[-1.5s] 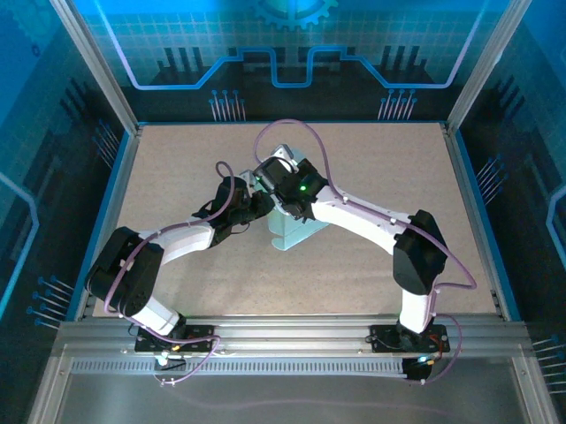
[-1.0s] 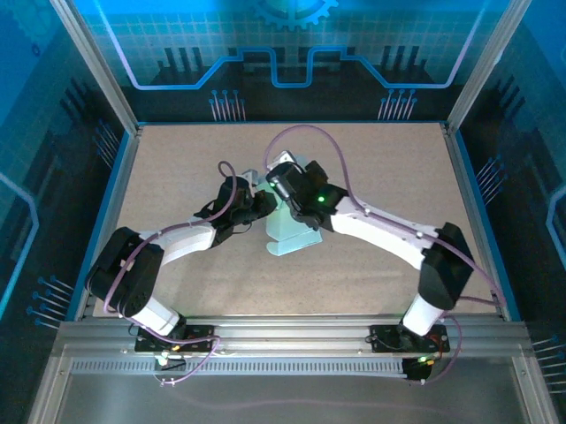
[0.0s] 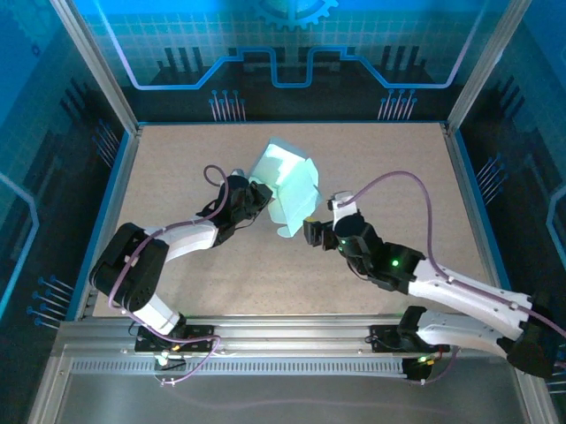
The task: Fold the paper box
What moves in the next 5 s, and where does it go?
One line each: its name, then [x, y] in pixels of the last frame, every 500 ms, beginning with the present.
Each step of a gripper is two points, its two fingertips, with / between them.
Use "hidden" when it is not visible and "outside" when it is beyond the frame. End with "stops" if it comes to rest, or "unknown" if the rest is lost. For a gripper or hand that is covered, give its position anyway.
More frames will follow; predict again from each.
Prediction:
mint green paper box: [285, 185] [293, 185] [301, 186] [309, 186] [307, 194] [305, 201] [303, 208] [302, 208] [293, 203] [283, 203] [280, 205]
robot's left gripper: [268, 191]/[269, 191] [268, 191]/[269, 190] [258, 200]/[274, 182] [244, 186]/[272, 188] [251, 191]/[278, 203] [263, 191]/[285, 201] [271, 202]/[282, 208] [275, 207]/[280, 209] [268, 214]/[270, 214] [254, 226]/[258, 225] [254, 227]/[259, 226]
robot's right gripper: [310, 218]/[337, 211] [305, 213]/[306, 213] [326, 196]/[327, 196] [338, 199]/[339, 199] [336, 210]/[340, 207] [328, 198]/[352, 182] [337, 216]/[361, 204] [335, 211]/[359, 201] [334, 210]/[359, 201] [306, 225]/[327, 220] [305, 225]/[314, 224]

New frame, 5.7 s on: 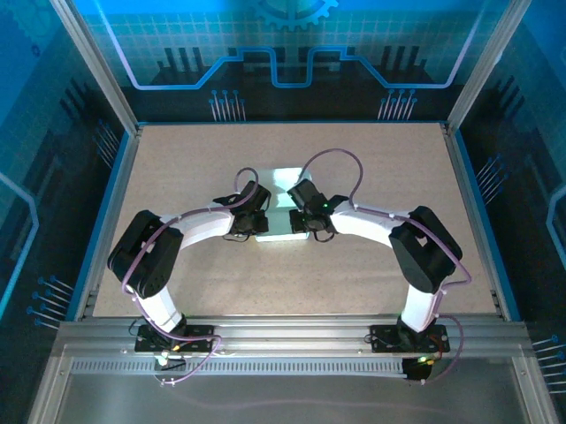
robot's right gripper: [299, 221]/[301, 220] [311, 218]/[318, 218] [307, 223]/[311, 223] [310, 220]/[315, 221] [307, 221]/[313, 222] [304, 221]/[308, 221] [304, 220]/[307, 220] [304, 221]/[307, 220] [305, 220]/[306, 219] [307, 217]/[307, 217] [305, 223]/[315, 219]

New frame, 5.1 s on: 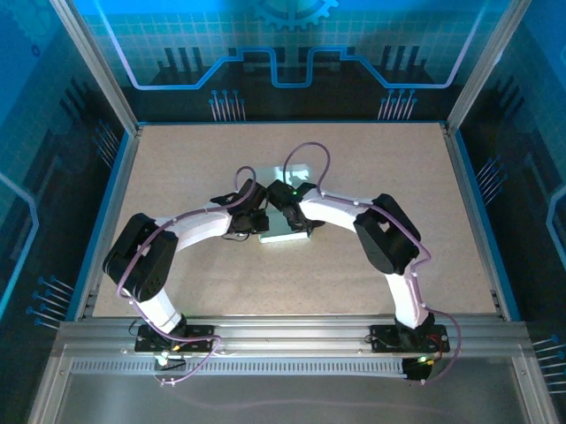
robot's left gripper: [257, 226]/[261, 225] [254, 223]/[265, 222] [239, 215]/[265, 213] [247, 224]/[261, 221] [254, 225]/[262, 223] [258, 224]/[263, 222] [258, 220]/[260, 220] [252, 219]/[253, 219] [243, 224]/[249, 225] [242, 222]/[250, 223] [231, 211]/[258, 211]
robot's right gripper: [305, 223]/[317, 219] [297, 217]/[320, 210] [310, 203]/[333, 194] [307, 203]/[327, 194] [306, 212]/[324, 202] [302, 217]/[320, 208] [301, 216]/[319, 207] [304, 220]/[322, 211] [305, 219]/[323, 211] [304, 219]/[322, 211] [306, 212]/[324, 201]

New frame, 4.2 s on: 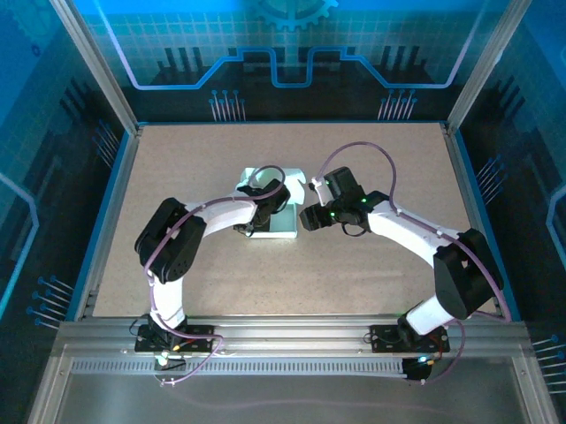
robot's left gripper: [245, 223]/[247, 223] [238, 219]/[255, 221] [224, 198]/[254, 195] [213, 194]/[243, 189] [218, 192]/[247, 187] [218, 192]/[247, 188] [218, 193]/[248, 189] [234, 179]/[254, 184] [237, 193]/[248, 198] [238, 197]/[241, 198] [242, 195]/[242, 195]
robot's right gripper: [305, 218]/[322, 211] [306, 216]/[324, 208] [302, 197]/[318, 183] [293, 185]/[305, 171] [295, 188]/[301, 182] [295, 188]/[299, 183] [298, 186]/[298, 186] stops

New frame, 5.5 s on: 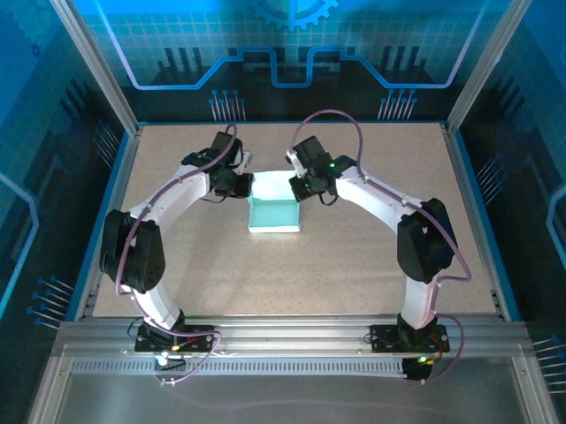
mint green paper box: [274, 202] [279, 202] [285, 201] [286, 204] [287, 207] [286, 208] [285, 209] [287, 210] [288, 214] [289, 217] [290, 218]
robot's left gripper: [246, 191]/[247, 191] [251, 189]/[252, 189] [258, 189]/[258, 190] [260, 192]/[261, 192] [262, 196]/[263, 196] [261, 199]/[262, 199] [261, 202]/[262, 202] [261, 210]/[262, 210] [262, 213]/[263, 213] [265, 213]/[265, 213] [264, 213]/[267, 214]
robot's right gripper: [299, 188]/[300, 187] [302, 186]/[303, 186] [307, 188]/[307, 188] [309, 189]/[310, 189] [311, 193]/[311, 193] [310, 196]/[310, 196] [309, 198]/[310, 198] [308, 205]/[309, 206] [292, 205]/[314, 204] [292, 218]/[323, 212] [308, 207]/[337, 203]

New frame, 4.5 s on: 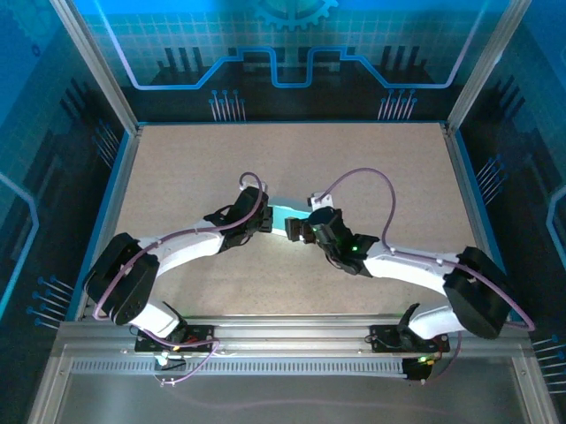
robot's left gripper: [265, 213]/[265, 213] [264, 213]/[267, 214] [255, 214]/[276, 217] [241, 206]/[265, 200] [264, 221]/[276, 215] [265, 223]/[281, 215] [269, 226]/[277, 223] [267, 226]/[279, 221] [265, 221]/[275, 217] [270, 218]/[271, 217] [270, 217]/[270, 217]
robot's right gripper: [292, 218]/[323, 212] [308, 206]/[338, 203] [307, 196]/[332, 205] [305, 212]/[323, 217] [304, 215]/[320, 218] [304, 207]/[321, 211] [306, 215]/[320, 218] [311, 215]/[320, 217] [313, 212]/[325, 215] [313, 210]/[328, 215] [309, 208]/[325, 215]

